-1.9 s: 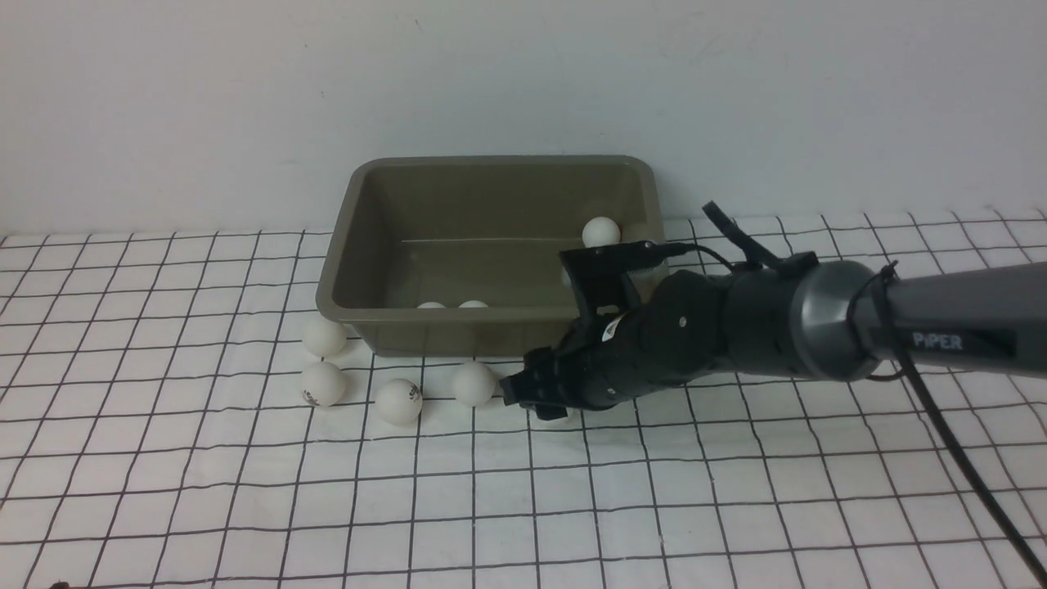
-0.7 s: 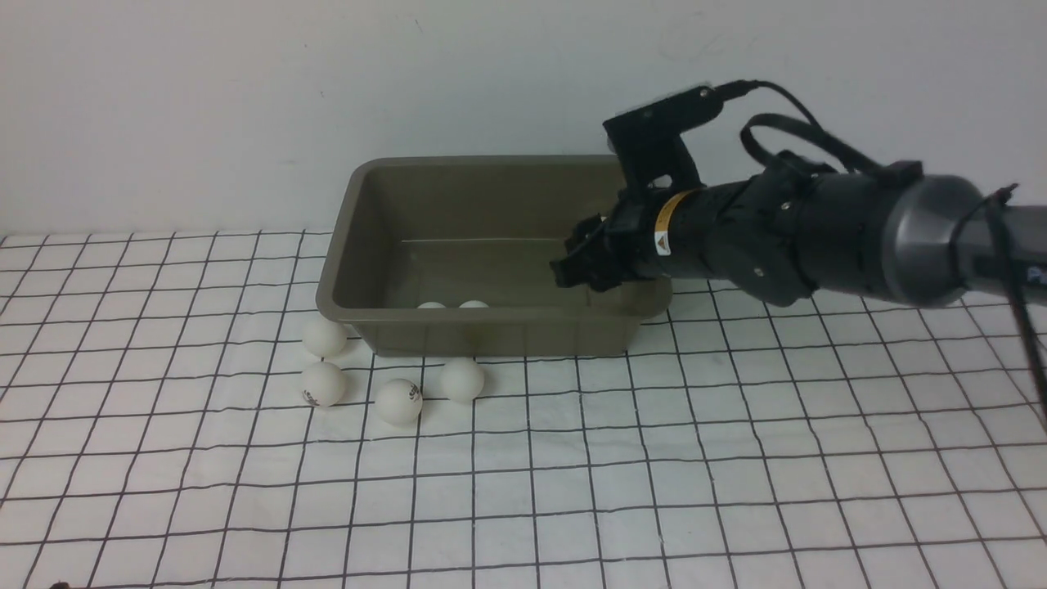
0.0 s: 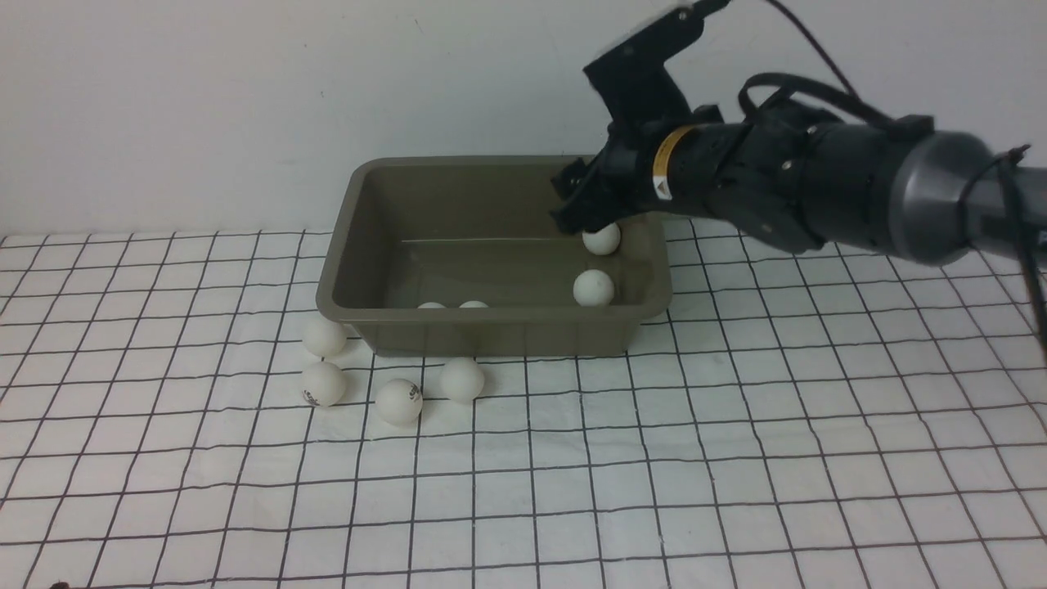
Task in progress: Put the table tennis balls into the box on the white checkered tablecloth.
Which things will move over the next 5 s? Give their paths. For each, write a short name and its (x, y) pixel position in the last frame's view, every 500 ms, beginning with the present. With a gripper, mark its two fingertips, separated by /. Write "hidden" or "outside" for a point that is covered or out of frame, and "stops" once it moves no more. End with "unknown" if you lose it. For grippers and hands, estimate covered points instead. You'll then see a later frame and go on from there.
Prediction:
white table tennis ball: (594, 288) (599, 265) (595, 280) stops
robot's right gripper: (563, 185)/(614, 151) outside outside outside (1024, 298)/outside outside outside outside (1023, 462)/outside outside outside

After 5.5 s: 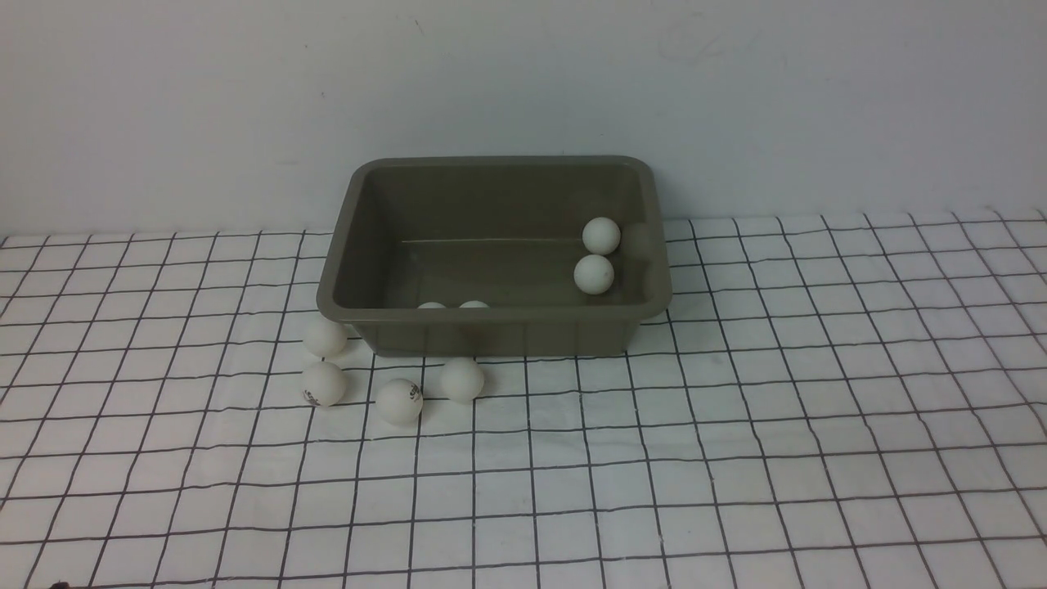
robot's left gripper: outside outside outside outside outside outside outside outside/(7, 519) outside outside (58, 431)/(117, 436)

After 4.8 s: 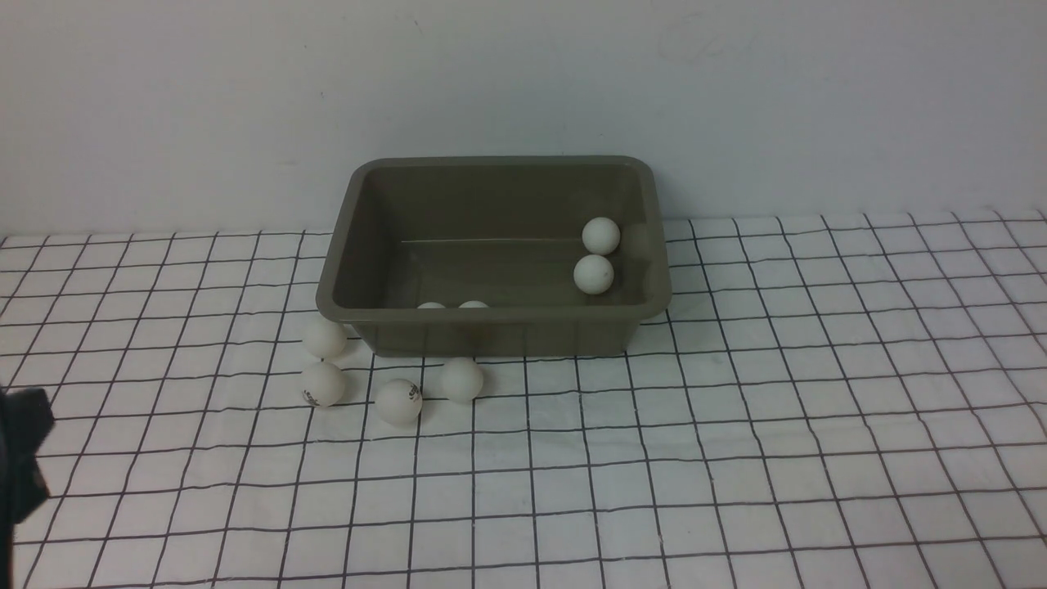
robot's left gripper: outside (140, 318)/(169, 332) (160, 285)/(219, 310) (197, 229)/(245, 255) (263, 335)/(287, 375) (275, 319)/(308, 349) (280, 362)/(318, 374) (303, 380)/(339, 388) (306, 363)/(342, 371) stops

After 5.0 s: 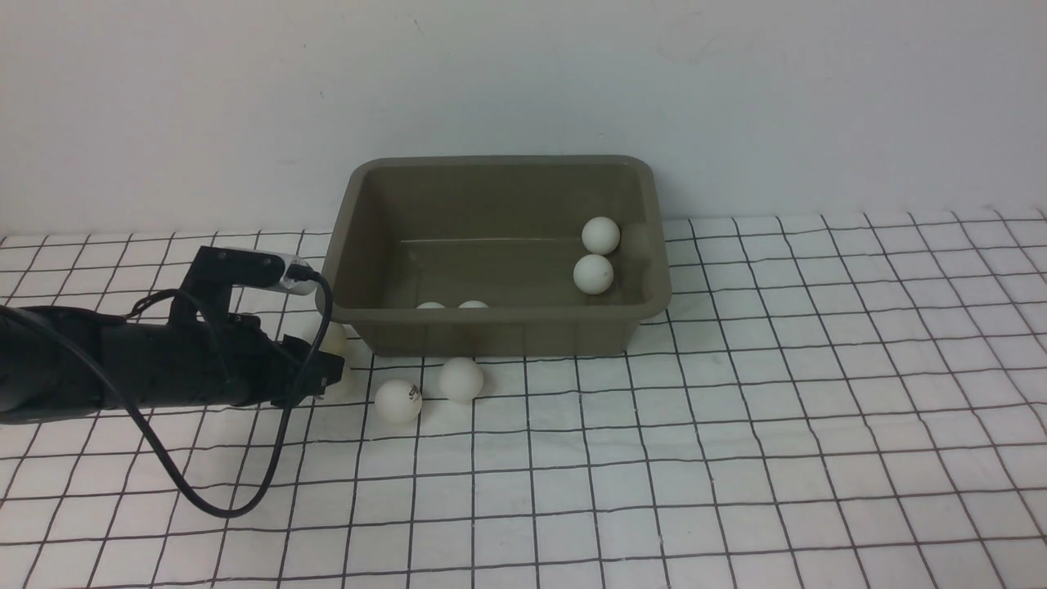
white table tennis ball: (330, 378) (338, 372) (330, 375) hidden hidden (347, 334) (364, 285) (393, 236) (425, 242) (445, 238) (471, 240)
robot's left gripper: (312, 362)/(335, 367) (317, 363)/(345, 372) (303, 360)/(344, 370) (319, 366)/(362, 380) (325, 378)/(364, 390) (346, 351)/(376, 364) (351, 282)/(382, 293) (402, 237)/(431, 249) (326, 191)/(366, 207) (232, 292)/(257, 331) (265, 301)/(279, 345)

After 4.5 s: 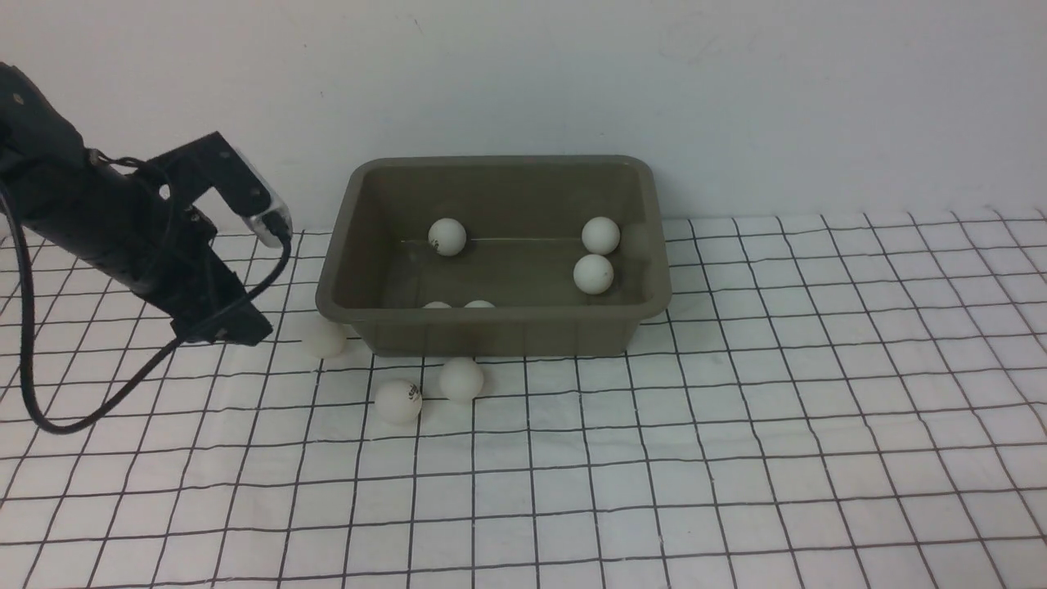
white table tennis ball: (447, 237) (473, 240) (496, 242) (505, 244) (528, 243) (548, 242) (557, 242) (544, 242) (541, 242) (549, 242) (566, 242)
white table tennis ball: (324, 337) (324, 337) (324, 337) (324, 337) (324, 336) (322, 331) (318, 308) (311, 234) (396, 222) (491, 252) (527, 244)
robot's left gripper: (230, 294)/(256, 333) (268, 298)/(283, 342) (315, 281)/(323, 328) (319, 289)/(336, 329) (315, 313)/(332, 351) (309, 313)/(327, 350) (308, 316)/(322, 343) (278, 228)/(296, 257) (378, 218)/(394, 248) (305, 131)/(338, 163) (232, 281)/(267, 290)

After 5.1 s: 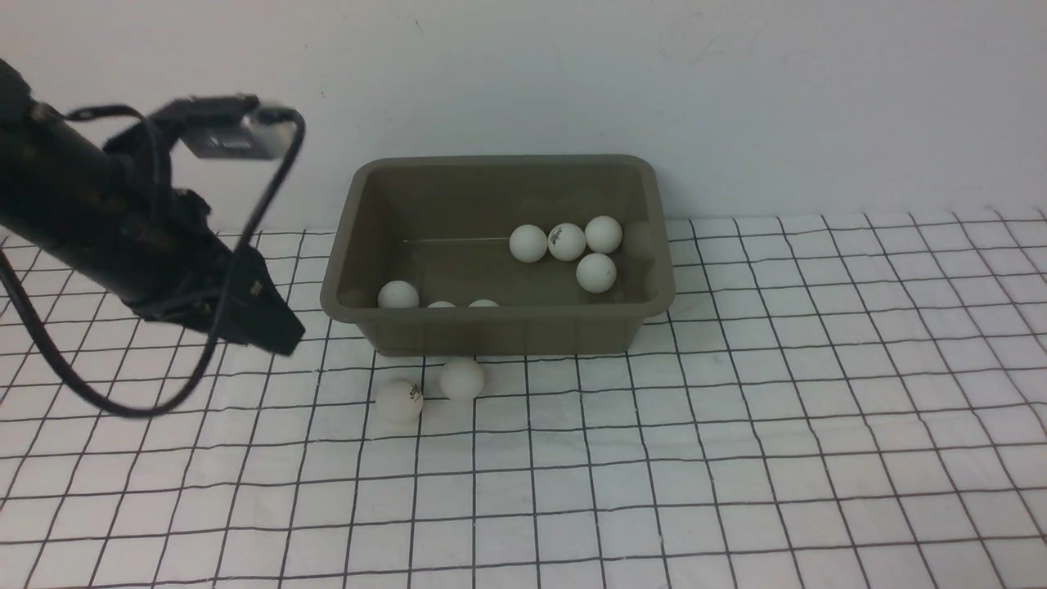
white table tennis ball: (398, 401) (398, 401) (398, 401) (398, 401) (406, 406) (432, 413) (509, 396) (531, 386) (544, 389) stops
white table tennis ball: (398, 299) (406, 285) (409, 279) (408, 287) (409, 291) (411, 291) (411, 288) hidden (411, 288) stops
robot's left gripper: (247, 316)/(282, 325) (355, 372)/(388, 385) (384, 377)/(415, 388) (386, 388)/(422, 402) (389, 395)/(425, 409) (403, 425)/(424, 435) (411, 435)/(411, 435) (449, 406)/(462, 415) (431, 389)/(467, 408) (415, 362)/(453, 379) (462, 338)/(499, 330)

